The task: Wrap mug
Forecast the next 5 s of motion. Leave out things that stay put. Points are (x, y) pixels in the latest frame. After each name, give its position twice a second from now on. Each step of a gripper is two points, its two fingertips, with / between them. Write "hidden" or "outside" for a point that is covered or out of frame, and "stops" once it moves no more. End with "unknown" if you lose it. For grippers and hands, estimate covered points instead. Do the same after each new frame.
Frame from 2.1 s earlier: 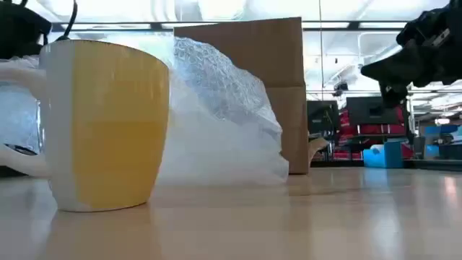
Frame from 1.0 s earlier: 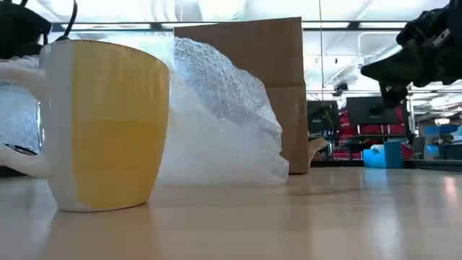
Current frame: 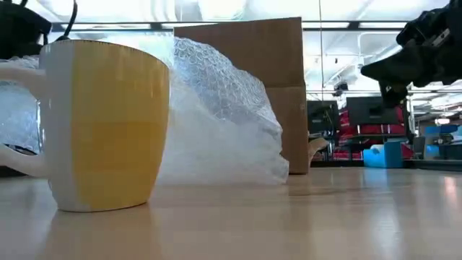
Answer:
bubble wrap sheet: (141, 103) (141, 102) (141, 102) (142, 102) (139, 103) (142, 103) (142, 100) (142, 100) (142, 101) (142, 102) (184, 119)
stack of bubble wrap: (162, 134) (163, 134) (163, 134) (164, 134) (165, 134) (166, 134) (165, 134) (165, 134) (166, 134) (166, 134) (195, 143)
cardboard box: (240, 97) (240, 97) (240, 97) (240, 97) (240, 97) (240, 97) (204, 94) (204, 94) (201, 96) (197, 98) (197, 98)
left gripper: (69, 90)/(51, 101) (82, 83)/(55, 95) (95, 76)/(60, 89) (108, 69)/(65, 83) (119, 108)/(72, 116) (123, 112)/(83, 116) (112, 114)/(101, 116) (109, 114)/(102, 116) (108, 114)/(103, 116) (108, 114)/(103, 116) (103, 121)/(97, 123)
right gripper: (361, 70)/(388, 107) (360, 67)/(387, 102) (359, 64)/(385, 97) (359, 61)/(384, 92) (354, 48)/(382, 95) (281, 20)/(312, 45) (231, 58)/(242, 66) (242, 59)/(252, 64) (234, 62)/(243, 66) (223, 64)/(230, 70) (285, 130)/(292, 131)

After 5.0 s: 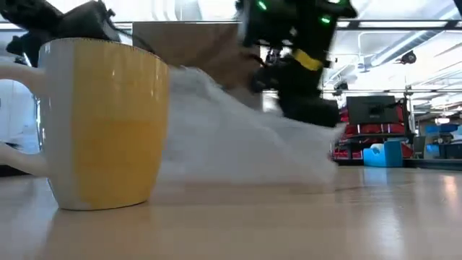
bubble wrap sheet: (184, 119) (242, 126) (245, 127) (246, 127) (248, 126) (258, 129) (266, 136) (270, 139) (273, 142) stops
stack of bubble wrap: (195, 143) (238, 150) (244, 152) (251, 153) (253, 154) (253, 157) (253, 159) (253, 161) (253, 163) stops
cardboard box: (197, 98) (197, 98) (198, 98) (224, 96) stops
left gripper: (103, 121)/(97, 123) (90, 148)/(83, 148) (137, 108)/(105, 108) (138, 118)/(118, 118) (113, 135)/(102, 135) (108, 144)/(95, 144) (133, 134)/(115, 134) (113, 145)/(97, 145) (105, 145)/(87, 145) (115, 129)/(89, 129) (112, 118)/(82, 121)
right gripper: (285, 130)/(292, 131) (361, 123)/(370, 124) (322, 67)/(329, 64) (311, 101)/(318, 101) (356, 116)/(365, 118) (361, 113)/(369, 115) (302, 116)/(309, 117) (351, 122)/(360, 123) (362, 127)/(371, 127) (314, 129)/(324, 130) (287, 129)/(301, 134)

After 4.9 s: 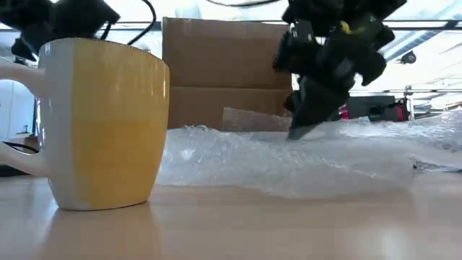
bubble wrap sheet: (274, 147) (274, 127) (273, 123) (273, 125) (272, 123) (271, 120) (270, 116) (265, 103) (257, 89) (245, 85) (245, 94)
left gripper: (112, 112)/(79, 116) (112, 141)/(90, 141) (105, 143)/(94, 143) (102, 143)/(94, 143) (101, 143)/(94, 143) (101, 143)/(94, 143) (101, 143)/(94, 143) (101, 143)/(94, 143) (101, 143)/(93, 143) (99, 145)/(91, 145) (97, 146)/(90, 146)
right gripper: (287, 139)/(296, 139) (287, 90)/(321, 117) (276, 61)/(300, 84) (299, 51)/(331, 60) outside outside outside outside outside outside outside

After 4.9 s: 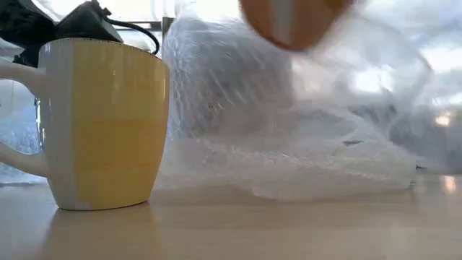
orange mug: (297, 7) (380, 48) (379, 46) (383, 37) (370, 10) (381, 38) (365, 55) (361, 43) hidden hidden (304, 66)
bubble wrap sheet: (245, 91) (244, 105) (244, 105) (244, 101) (245, 93) (244, 100) (244, 108) (247, 105) (256, 98) (253, 100) (247, 118)
left gripper: (97, 146)/(90, 146) (97, 146)/(90, 146) (97, 146)/(90, 146) (97, 146)/(90, 146) (97, 146)/(90, 146) (121, 127)/(108, 127) (220, 51)/(199, 72) (273, 130)/(249, 139) (261, 155)/(242, 156) (256, 148)/(240, 153) (211, 47)/(174, 62)
right gripper: outside outside outside (318, 19)/(346, 4) outside (318, 19)/(346, 4) outside outside (303, 9)/(325, 0) outside (323, 37)/(344, 31)

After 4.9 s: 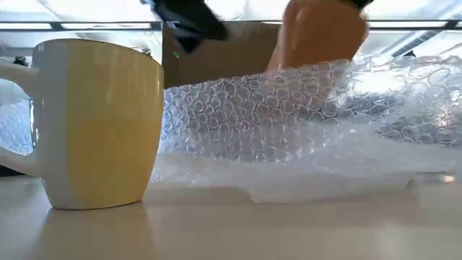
orange mug: (314, 52) (266, 121) (251, 129) (252, 129) (252, 130) (256, 130) (262, 130) (264, 131) stops
bubble wrap sheet: (247, 118) (247, 120) (247, 121) (241, 114) (235, 107) (217, 105) (191, 112) (187, 115) (188, 117) (187, 119) (182, 121)
stack of bubble wrap: (252, 171) (252, 171) (252, 171) (252, 171) (253, 171) (257, 171) (261, 171) (263, 171) (266, 171) stops
left gripper: (227, 35)/(189, 52) (148, 97)/(115, 101) (152, 123)/(123, 126) (172, 128)/(148, 132) (193, 134)/(174, 138) (212, 136)/(196, 141) (225, 122)/(209, 131) (233, 107)/(215, 117) (237, 112)/(221, 121) (239, 116)/(223, 124) (236, 118)/(221, 126)
right gripper: (336, 22)/(357, 14) (271, 97)/(289, 97) (315, 29)/(331, 51) (341, 25)/(355, 39) (367, 21)/(379, 27) (352, 34)/(362, 35) (284, 59)/(291, 61) (254, 64)/(262, 66) (267, 69)/(275, 70) (274, 78)/(283, 78) (271, 92)/(282, 94)

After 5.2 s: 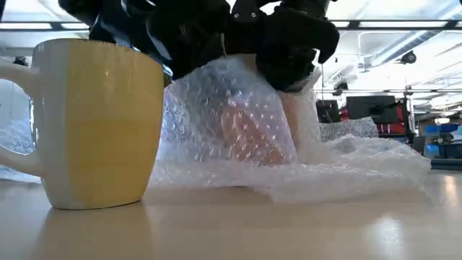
orange mug: (267, 131) (265, 131) (265, 131) (266, 131) (270, 131) (277, 131) (272, 131) stops
bubble wrap sheet: (180, 122) (179, 123) (179, 124) (179, 124) (180, 124) (182, 124) (181, 126) (180, 126) (185, 126) (215, 105) (244, 89)
stack of bubble wrap: (269, 170) (272, 169) (272, 169) (273, 169) (274, 169) (275, 169) (276, 169) (276, 169) (276, 169) (279, 169) (280, 169)
left gripper: (235, 119)/(220, 126) (235, 119)/(220, 126) (235, 118)/(221, 125) (236, 116)/(222, 124) (236, 106)/(219, 116) (235, 81)/(211, 97) (145, 76)/(123, 82) (94, 82)/(66, 82) (81, 132)/(66, 132) (123, 55)/(115, 55) (220, 44)/(211, 46)
right gripper: (271, 97)/(282, 100) (295, 67)/(304, 80) (286, 53)/(294, 73) (270, 44)/(274, 69) (262, 53)/(268, 76) (266, 90)/(280, 97) (297, 33)/(316, 50) (348, 51)/(359, 81) (357, 84)/(361, 114) (342, 86)/(344, 116) (328, 74)/(329, 107)

